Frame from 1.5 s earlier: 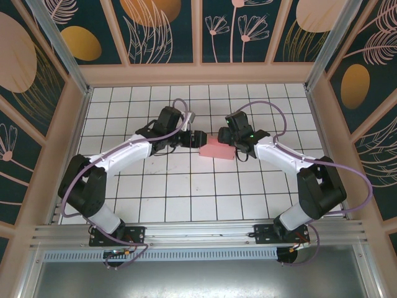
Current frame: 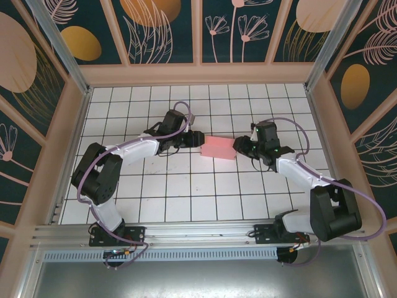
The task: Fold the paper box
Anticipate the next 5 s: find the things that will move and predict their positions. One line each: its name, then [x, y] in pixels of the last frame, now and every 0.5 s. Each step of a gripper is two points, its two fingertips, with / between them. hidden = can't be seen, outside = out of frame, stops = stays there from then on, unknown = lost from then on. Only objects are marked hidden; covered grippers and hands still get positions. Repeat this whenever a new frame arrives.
pink paper box: [218, 147] [219, 147] [221, 147] [221, 147] [221, 147] [222, 146] [220, 136] [210, 133] stops
robot's left gripper: [195, 141]/[203, 140] [195, 141]/[204, 140] [193, 141]/[206, 140] [174, 116]/[190, 115] [160, 132]/[178, 130] [159, 132]/[177, 131] [155, 132]/[173, 130] [148, 138]/[166, 134] [146, 136]/[165, 132] [123, 135]/[145, 133] [107, 139]/[130, 136]
robot's right gripper: [235, 144]/[239, 146] [235, 143]/[240, 145] [235, 139]/[246, 144] [217, 140]/[231, 127] [220, 145]/[226, 131] [220, 146]/[223, 138] [218, 139]/[220, 130] [207, 136]/[209, 128] [206, 143]/[215, 123] [237, 134]/[257, 124] [265, 138]/[286, 139]

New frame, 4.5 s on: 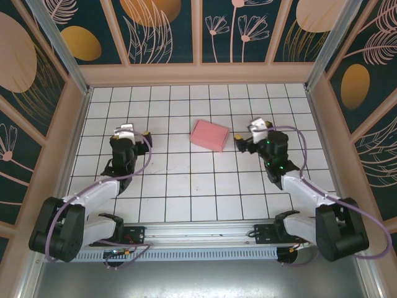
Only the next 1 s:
robot's left gripper: [122, 135]/[145, 133] [107, 139]/[130, 136] [105, 137]/[127, 134]
robot's right gripper: [238, 134]/[258, 124] [265, 138]/[286, 139] [267, 137]/[287, 139]

